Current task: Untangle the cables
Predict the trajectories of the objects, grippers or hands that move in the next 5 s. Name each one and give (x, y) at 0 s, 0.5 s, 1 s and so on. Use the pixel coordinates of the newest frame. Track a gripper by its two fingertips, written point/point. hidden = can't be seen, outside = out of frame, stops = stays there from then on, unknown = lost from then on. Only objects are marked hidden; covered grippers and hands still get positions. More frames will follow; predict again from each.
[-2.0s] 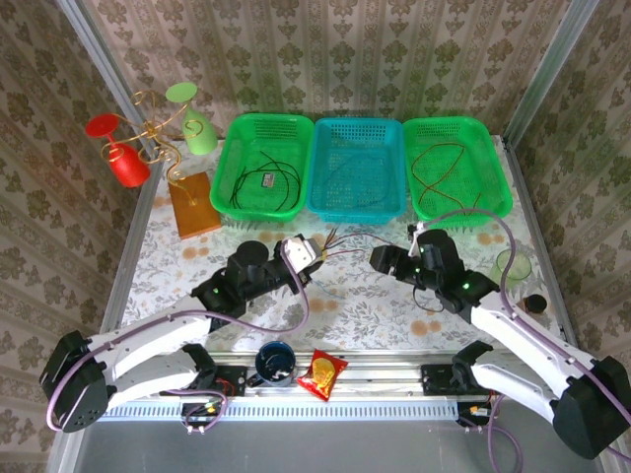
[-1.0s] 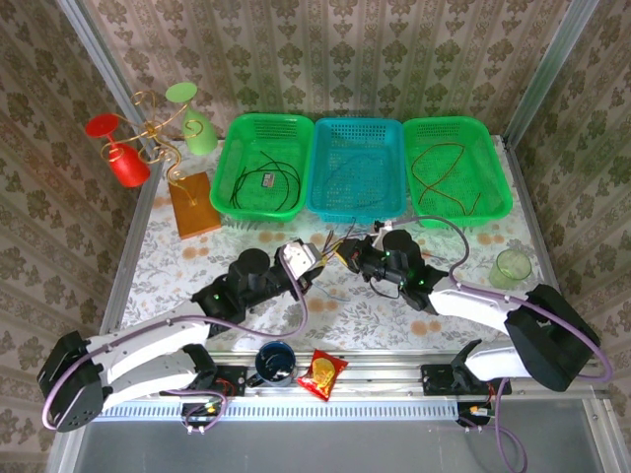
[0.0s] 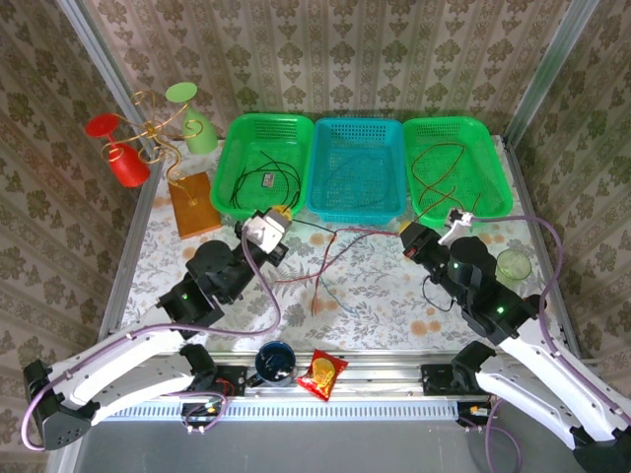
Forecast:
black cable: (308, 224) (274, 231) (241, 239) (207, 246) (225, 250) (239, 253) (239, 253) (246, 249) (252, 240) (254, 208) (261, 168)
red cable: (370, 237) (411, 238) (452, 239) (493, 240) (504, 166) (507, 101) (479, 89) (458, 142) (442, 184) stops
robot's left gripper: (287, 209)/(287, 209) (254, 195)/(254, 195) (220, 201)/(220, 201) (197, 217)/(197, 217) (202, 219)/(202, 219) (219, 228)/(219, 228) (218, 229)/(218, 229) (223, 230)/(223, 230) (243, 217)/(243, 217) (244, 189)/(244, 189) (263, 128)/(263, 128)
robot's right gripper: (404, 223)/(405, 224) (453, 217)/(453, 218) (484, 225)/(485, 225) (501, 227)/(501, 228) (512, 180)/(514, 180) (515, 74)/(517, 75) (470, 79)/(470, 79) (443, 184)/(444, 184) (443, 188)/(457, 193) (448, 175)/(480, 191) (434, 191)/(466, 208)

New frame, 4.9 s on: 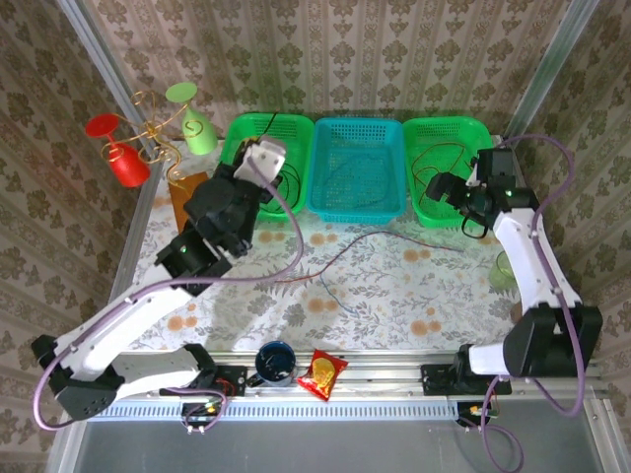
black cable: (259, 170) (267, 156) (273, 146) (270, 157) (267, 168) (265, 175) stops
robot's left gripper: (255, 141)/(255, 141) (278, 89)/(278, 89) (267, 126)/(267, 126) (266, 162)/(266, 162) (270, 170)/(275, 173) (262, 162)/(282, 172) (278, 166)/(301, 180) (269, 233)/(293, 245) (253, 263)/(278, 268) (239, 266)/(263, 266) (241, 269)/(265, 270)
robot's right gripper: (435, 189)/(467, 206) (435, 193)/(467, 210) (432, 197)/(461, 216) (434, 202)/(463, 220) (433, 203)/(462, 222) (432, 204)/(461, 223) (401, 237)/(433, 248) (376, 275)/(404, 274) (341, 304)/(364, 295) (329, 309)/(345, 301) (333, 307)/(340, 303)

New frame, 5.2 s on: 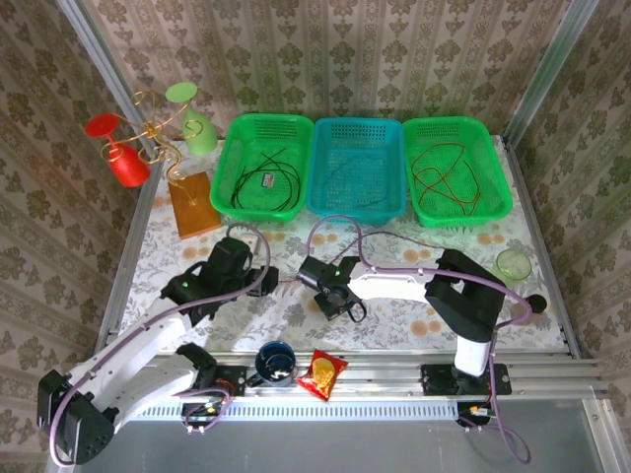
red cable: (363, 246) (365, 246) (370, 247) (372, 248) (373, 248) (369, 252) (364, 243) (363, 246) (361, 246) (355, 244) (350, 241)
blue cable: (360, 254) (364, 252) (375, 248) (376, 248) (375, 245) (365, 237) (356, 227) (353, 228) (351, 228) (349, 225) (346, 222)
robot's left gripper: (248, 269)/(272, 273) (271, 257)/(294, 270) (306, 261)/(321, 288) (341, 250)/(350, 272) (357, 259)/(357, 260) (359, 219)/(359, 219) (355, 208)/(355, 208) (346, 200)/(346, 200) stops
robot's right gripper: (336, 304)/(338, 303) (346, 283)/(347, 282) (360, 268)/(361, 268) (361, 266)/(361, 266) (365, 264)/(367, 263) (382, 256)/(408, 241) (387, 262)/(412, 233) (351, 270)/(364, 240) (337, 260)/(345, 237) (332, 246)/(339, 226) (327, 235)/(328, 231)

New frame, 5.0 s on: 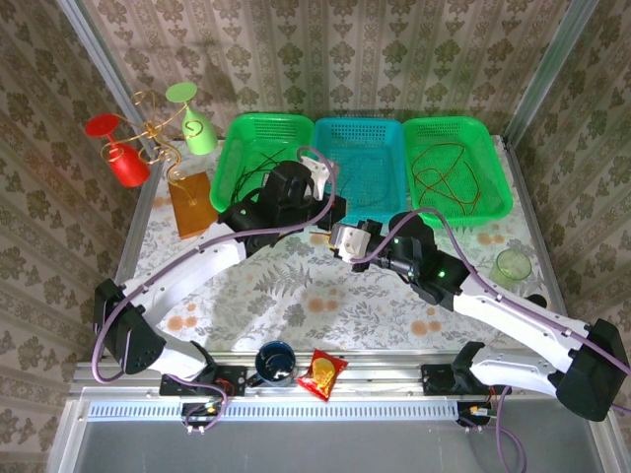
red cable: (350, 241) (333, 229) (337, 215) (345, 203) (358, 197) (373, 199) (387, 201) (401, 202) (405, 204) (439, 207) (481, 210)
blue cable: (346, 222) (328, 213) (303, 208) (288, 207) (274, 206) (267, 210) (263, 221) (260, 232) (256, 241) (240, 249) (222, 257)
robot's left gripper: (345, 204)/(345, 204) (337, 194)/(337, 194) (302, 179)/(302, 179) (277, 183)/(277, 183) (257, 186)/(257, 186) (235, 199)/(235, 199) (223, 220)/(223, 220) (219, 234)/(219, 234) (204, 244)/(204, 244) (194, 252)/(194, 252) (193, 255)/(193, 255)
robot's right gripper: (327, 235)/(328, 231) (339, 226)/(340, 226) (378, 206)/(378, 205) (417, 184)/(418, 183) (436, 182)/(437, 181) (460, 176)/(462, 176) (486, 170)/(487, 170) (510, 169)/(511, 169) (528, 167)/(529, 167) (547, 169)/(548, 169) (553, 171)/(554, 171)

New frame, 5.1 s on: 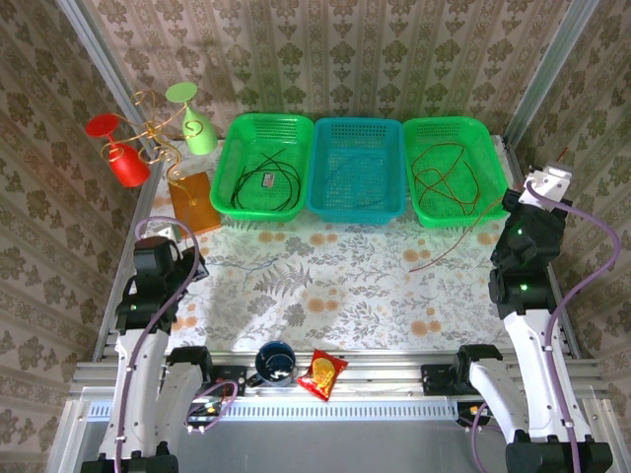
red cable: (489, 211) (492, 174) (504, 139) (496, 95) (469, 141) (447, 172) (442, 179) (442, 182) (444, 182) stops
blue cable: (218, 258) (231, 257) (256, 250) (257, 249) (259, 250) (261, 250) (260, 248) (257, 243) (266, 211) (284, 199) (289, 201)
robot's left gripper: (196, 255)/(196, 255) (220, 251)/(220, 251) (247, 246)/(247, 246) (249, 243)/(249, 243) (250, 244)/(250, 244) (253, 245)/(253, 245) (253, 244)/(253, 244) (251, 231)/(251, 231) (264, 186)/(264, 186) (282, 174)/(282, 174) (288, 179)/(288, 179)
robot's right gripper: (550, 169)/(552, 169) (552, 129)/(553, 129) (563, 83)/(564, 84) (570, 26)/(571, 26) (507, 111)/(508, 111) (491, 159)/(492, 159) (461, 176)/(462, 176) (451, 175)/(483, 177) (411, 190)/(443, 187) (355, 238)/(371, 210) (329, 240)/(334, 217)

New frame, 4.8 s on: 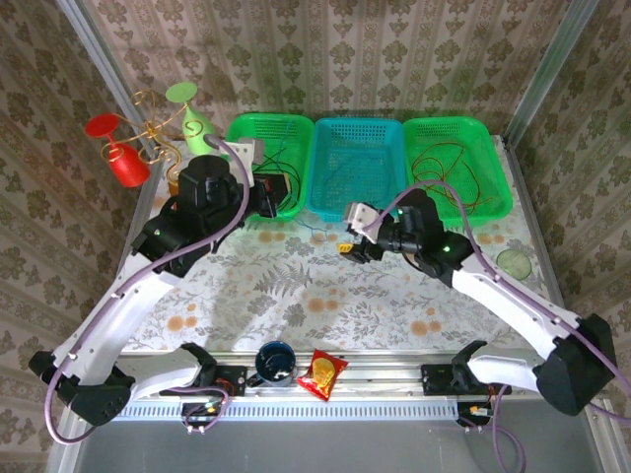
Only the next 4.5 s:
blue cable: (289, 201) (290, 202) (284, 203) (272, 207) (292, 208) (324, 188) (340, 177) (350, 173) (355, 174) (356, 174)
robot's left gripper: (286, 178)/(286, 178) (291, 182)/(291, 182) (289, 185)/(289, 185) (229, 179)/(229, 179) (223, 197)/(223, 197) (281, 200)/(281, 200) (320, 172)/(320, 172) (329, 175)/(340, 174) (311, 157)/(332, 156) (268, 173)/(303, 177)
robot's right gripper: (338, 244)/(347, 218) (324, 236)/(327, 217) (321, 239)/(321, 238) (346, 250)/(346, 249) (369, 227)/(369, 227) (376, 161)/(377, 161) (378, 168)/(379, 168) (379, 178)/(379, 178) (373, 162)/(400, 161) (398, 182)/(435, 180)

